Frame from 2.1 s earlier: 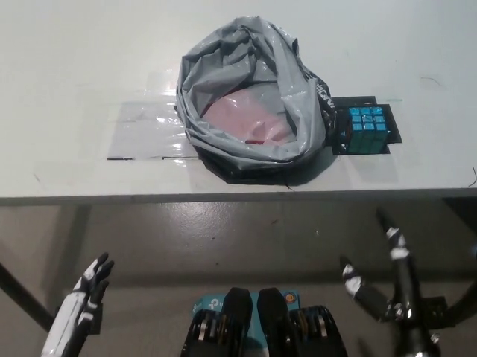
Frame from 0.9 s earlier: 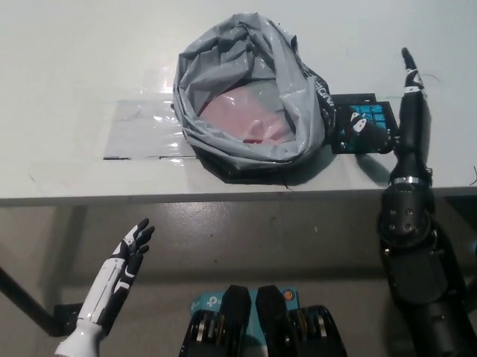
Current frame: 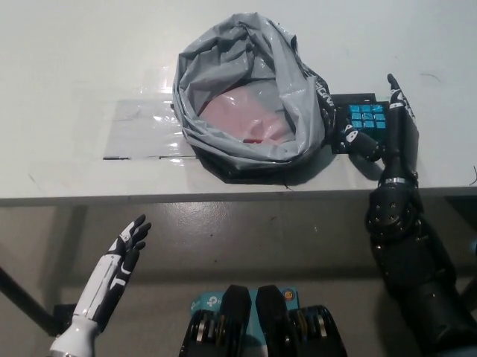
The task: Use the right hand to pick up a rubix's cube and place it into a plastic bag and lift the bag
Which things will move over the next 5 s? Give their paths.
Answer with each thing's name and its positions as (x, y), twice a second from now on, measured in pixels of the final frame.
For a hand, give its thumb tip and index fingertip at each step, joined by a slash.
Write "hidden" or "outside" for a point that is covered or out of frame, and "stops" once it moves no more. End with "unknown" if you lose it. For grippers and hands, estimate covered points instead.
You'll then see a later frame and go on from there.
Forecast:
Rubik's cube: (367, 128) (367, 128) (367, 128) (379, 123) (395, 110) (409, 93) (414, 33) (351, 10) (265, 30) (249, 82) (241, 117)
left robot hand: (136, 249)/(144, 216) (138, 248)/(145, 213) (138, 247)/(146, 212) (138, 246)/(146, 211) (138, 246)/(146, 211) (137, 247)/(145, 212) (137, 249)/(145, 215) (137, 251)/(145, 216) (138, 252)/(146, 217) (140, 252)/(149, 217) (144, 251)/(154, 215)
right robot hand: (338, 115)/(390, 75) (335, 119)/(384, 71) (335, 127)/(379, 82) (353, 120)/(392, 96) (380, 100)/(413, 90) (407, 79)/(435, 68) (422, 24)/(461, 21) (352, 8)/(393, 0) (253, 30)/(286, 8) (236, 87)/(251, 42) (236, 107)/(253, 51)

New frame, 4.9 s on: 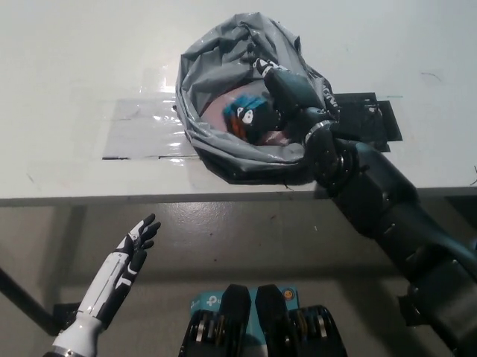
Rubik's cube: (244, 118) (229, 113) (223, 112) (223, 112) (223, 112) (226, 112) (224, 118) (288, 88) (245, 27) (250, 23) (231, 75)
grey and black plastic bag: (255, 101) (256, 100) (256, 100) (256, 100) (258, 101) (262, 106) (243, 91) (291, 52) (258, 9) (263, 8) (240, 38)
left robot hand: (144, 251)/(154, 215) (145, 251)/(155, 215) (146, 251)/(155, 216) (146, 251)/(156, 216) (146, 251)/(156, 216) (147, 252)/(156, 216) (147, 252)/(157, 216) (148, 252)/(157, 216) (150, 249)/(159, 214) (154, 243)/(163, 207) (160, 245)/(170, 209)
right robot hand: (238, 111)/(254, 60) (227, 90)/(246, 17) (231, 72)/(255, 0) (253, 83)/(271, 7) (274, 115)/(296, 54) (304, 112)/(306, 75) (296, 28)/(308, 2) outside outside outside outside

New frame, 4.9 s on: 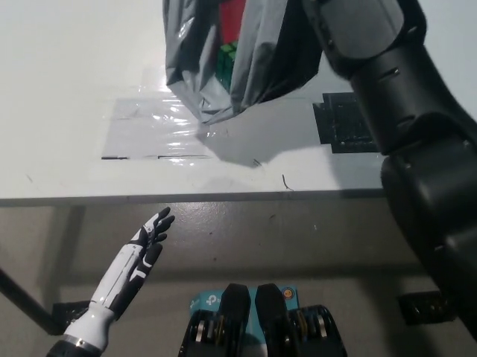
Rubik's cube: (234, 67) (219, 108) (219, 113) (245, 103) (306, 77) (307, 82) (305, 84) hidden (305, 86) (306, 89) (305, 90)
grey and black plastic bag: (242, 31) (229, 67) (238, 70) (268, 61) (309, 48) (313, 48) (318, 62) (317, 76) (323, 57) (326, 60) (325, 62)
right robot hand: outside outside outside outside outside outside (322, 85)/(313, 41) (335, 141)/(315, 91) (358, 108)/(328, 36) (386, 121)/(410, 0) (355, 243)/(385, 143)

